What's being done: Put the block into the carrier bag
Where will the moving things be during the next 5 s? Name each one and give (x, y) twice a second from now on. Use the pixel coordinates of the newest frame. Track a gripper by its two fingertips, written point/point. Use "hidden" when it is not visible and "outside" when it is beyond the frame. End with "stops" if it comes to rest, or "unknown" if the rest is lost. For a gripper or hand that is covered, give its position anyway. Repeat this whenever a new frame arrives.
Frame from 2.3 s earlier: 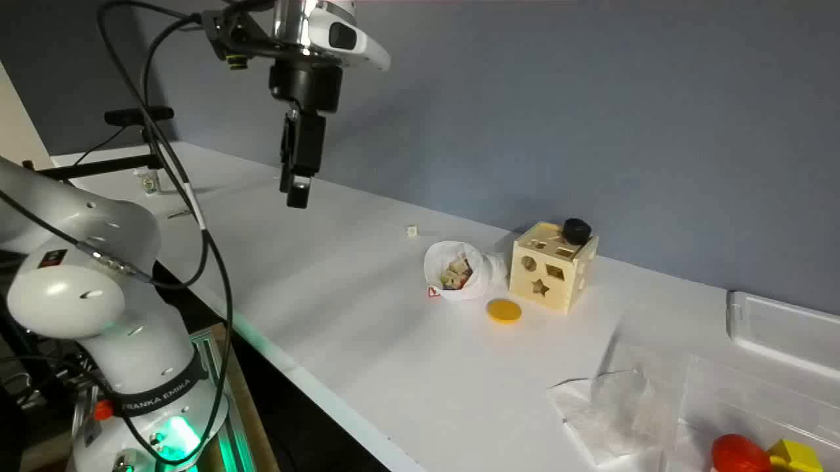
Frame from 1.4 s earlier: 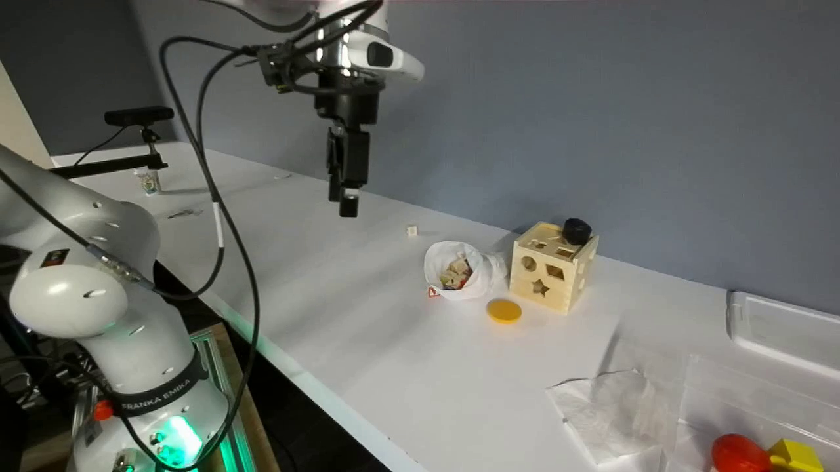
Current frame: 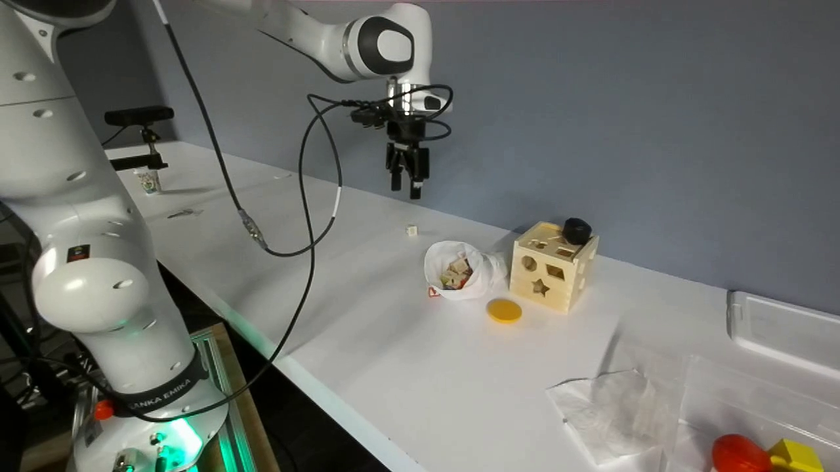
gripper: (416, 199)/(398, 192) (415, 202)/(401, 193) (402, 214)/(402, 202) (406, 235)/(411, 226) (419, 248)/(421, 242) (424, 247)/(426, 240) (427, 255)/(431, 244) (431, 262)/(433, 251) (441, 264)/(441, 250) (437, 268)/(435, 254) (429, 266)/(430, 254)

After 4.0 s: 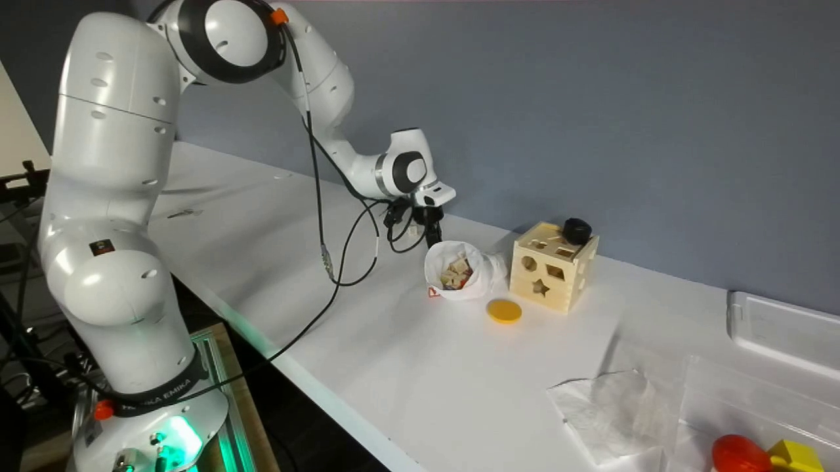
gripper: (441, 264)/(441, 250) (437, 268)/(435, 254) (429, 266)/(430, 254) (427, 268)/(428, 256) (428, 271)/(429, 258) (431, 272)/(431, 256) (433, 276)/(433, 259) (433, 280)/(434, 262) (433, 284)/(435, 271) (433, 278)/(434, 273) (404, 251)/(406, 247)

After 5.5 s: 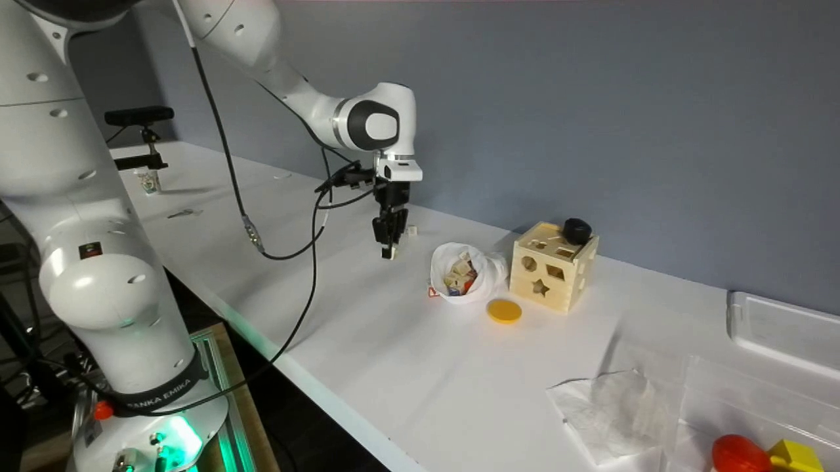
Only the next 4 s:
small wooden block: (391, 252) (408, 274) (406, 288) (413, 295) (441, 284) (468, 260) (463, 266) stops
gripper: (389, 257)/(394, 253) (402, 281)/(410, 277) (404, 283)/(413, 279) (400, 305)/(411, 304) (435, 291)/(446, 289) (464, 261)/(476, 252) (466, 241)/(482, 216) (456, 236)/(469, 210) (424, 240)/(432, 217)

